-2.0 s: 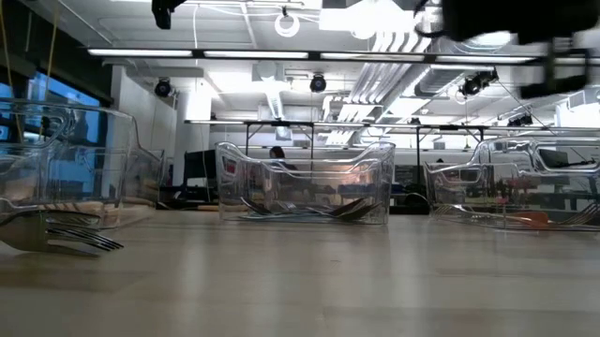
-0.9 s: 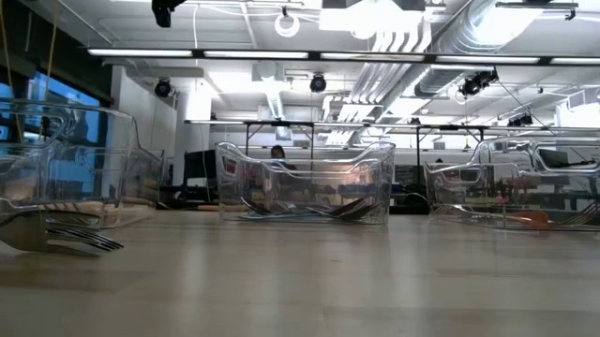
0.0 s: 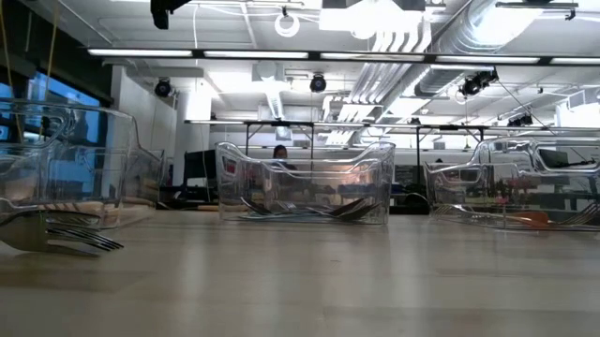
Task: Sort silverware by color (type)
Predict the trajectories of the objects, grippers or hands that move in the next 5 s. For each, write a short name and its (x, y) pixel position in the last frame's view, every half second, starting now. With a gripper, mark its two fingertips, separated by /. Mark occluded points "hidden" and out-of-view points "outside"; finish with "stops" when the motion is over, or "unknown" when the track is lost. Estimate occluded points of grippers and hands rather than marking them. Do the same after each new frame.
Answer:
fork with peach handle: hidden hidden hidden (572, 249) (572, 249) (572, 249) (572, 249) (572, 249) (570, 249) (573, 239) (581, 179)
robot's right gripper: outside outside outside (549, 219)/(549, 219) (509, 105)/(509, 105) outside/(572, 114) outside/(555, 130) outside/(582, 227) outside/(590, 247) outside outside

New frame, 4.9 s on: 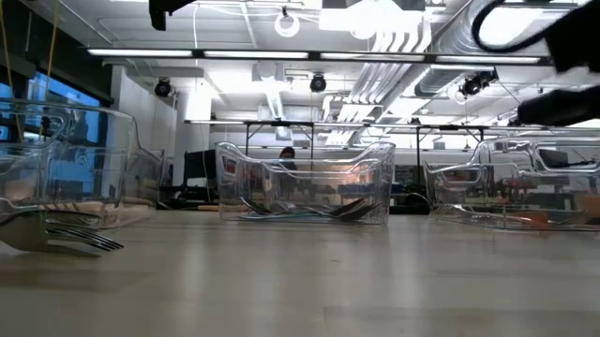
fork with peach handle: (594, 205) (527, 77) (429, 58) (331, 39) (304, 36) (296, 36) (279, 36) (218, 38) (172, 36) (122, 51) (82, 106)
robot's left gripper: outside outside outside outside outside outside (294, 1)/outside (231, 3)/outside (189, 1)/outside (160, 18)/(157, 15) (113, 90)/(104, 90)
robot's right gripper: outside (555, 86)/(551, 90) (342, 30)/(342, 32) (313, 29)/(314, 31) (291, 21)/(291, 23) (289, 24)/(289, 27) (296, 24)/(301, 40) (342, 43)/(348, 58) (342, 43)/(348, 58) (345, 51)/(353, 63) (346, 54)/(354, 66)

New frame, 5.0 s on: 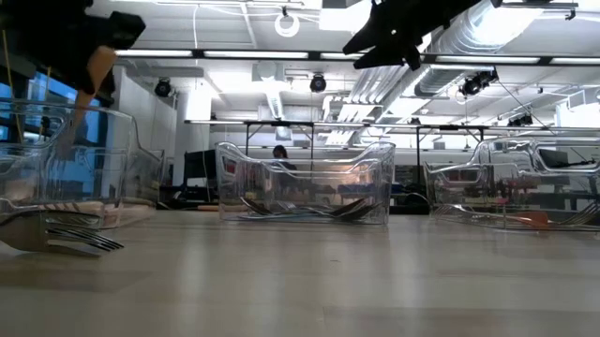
fork with peach handle: (82, 106) (80, 145) (71, 191) (67, 209) stops
robot's left gripper: (113, 90)/(104, 90) (111, 122)/(90, 126) (124, 105)/(93, 109) (222, 7)/outside (239, 18)/(243, 4) (240, 11)/outside (240, 13)/outside outside outside outside outside
robot's right gripper: (346, 54)/(354, 66) (346, 54)/(355, 67) (347, 58)/(356, 70) (347, 56)/(354, 67) (374, 44)/(377, 55) (362, 19)/(366, 35) (362, 19)/(366, 35) (362, 21)/(366, 37) (364, 29)/(368, 44) (366, 36)/(370, 51) (366, 37)/(370, 52)

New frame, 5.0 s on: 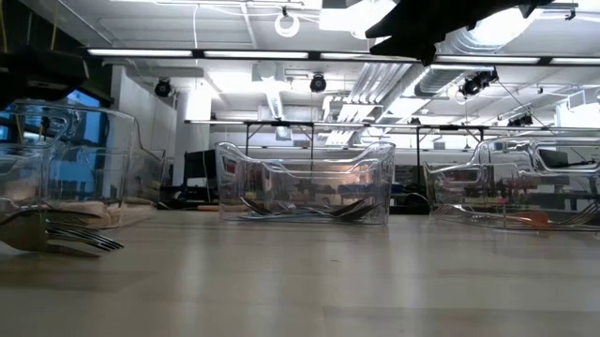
fork with peach handle: (28, 231) (28, 231) (30, 230) (39, 230) (45, 229) (45, 229) (45, 229) (39, 230) stops
robot's left gripper: outside (0, 202)/outside outside (32, 190)/outside (22, 219)/outside (1, 217)/outside (23, 212)/outside outside (26, 188)/outside (80, 186)/outside (108, 198)/(33, 211)

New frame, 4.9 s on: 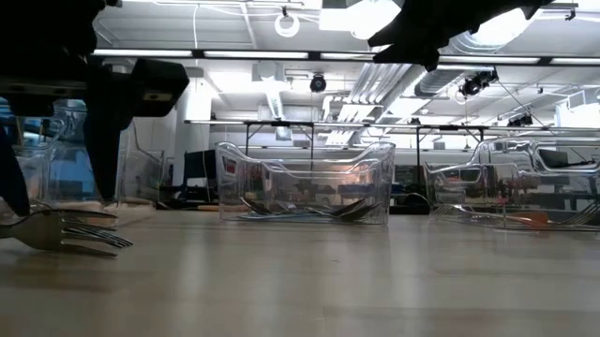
fork with peach handle: (39, 230) (40, 230) (40, 230) (30, 231) hidden hidden hidden hidden hidden (271, 55) (265, 41)
all-metal fork: (58, 232) (58, 232) (58, 232) (58, 232) (61, 232) (75, 233) (87, 233) (89, 233) stops
robot's left gripper: (108, 198)/(34, 212) (63, 221)/outside (122, 206)/(49, 220) (78, 235)/outside outside outside outside outside outside (284, 21)/(284, 21) (281, 14)/(281, 14)
robot's right gripper: (369, 46)/(373, 60) (371, 49)/(374, 63) (371, 51)/(375, 65) (372, 51)/(375, 65) (372, 52)/(376, 66) (372, 53)/(376, 66) (372, 52)/(376, 66) (373, 53)/(376, 67) (373, 54)/(376, 67) (364, 27)/(367, 47) (345, 12)/(348, 34)

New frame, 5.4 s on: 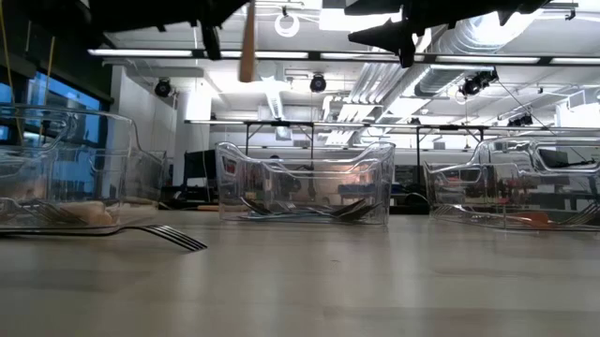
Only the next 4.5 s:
fork with peach handle: (250, 23) (139, 31) (97, 93) (93, 123) (97, 131) (91, 139) (82, 148) (66, 172) (59, 195) (54, 203)
robot's left gripper: outside outside (132, 74)/(132, 74) (127, 115)/(127, 115) (130, 125)/(130, 125) (91, 126)/(91, 126) (91, 154)/(91, 154) (85, 180)/(84, 180) (73, 201)/(73, 201) (85, 201)/(61, 200)
robot's right gripper: (345, 15)/(348, 36) (345, 24)/(349, 44) (346, 29)/(351, 49) (346, 32)/(353, 52) (348, 41)/(355, 60) (350, 48)/(357, 66) stops

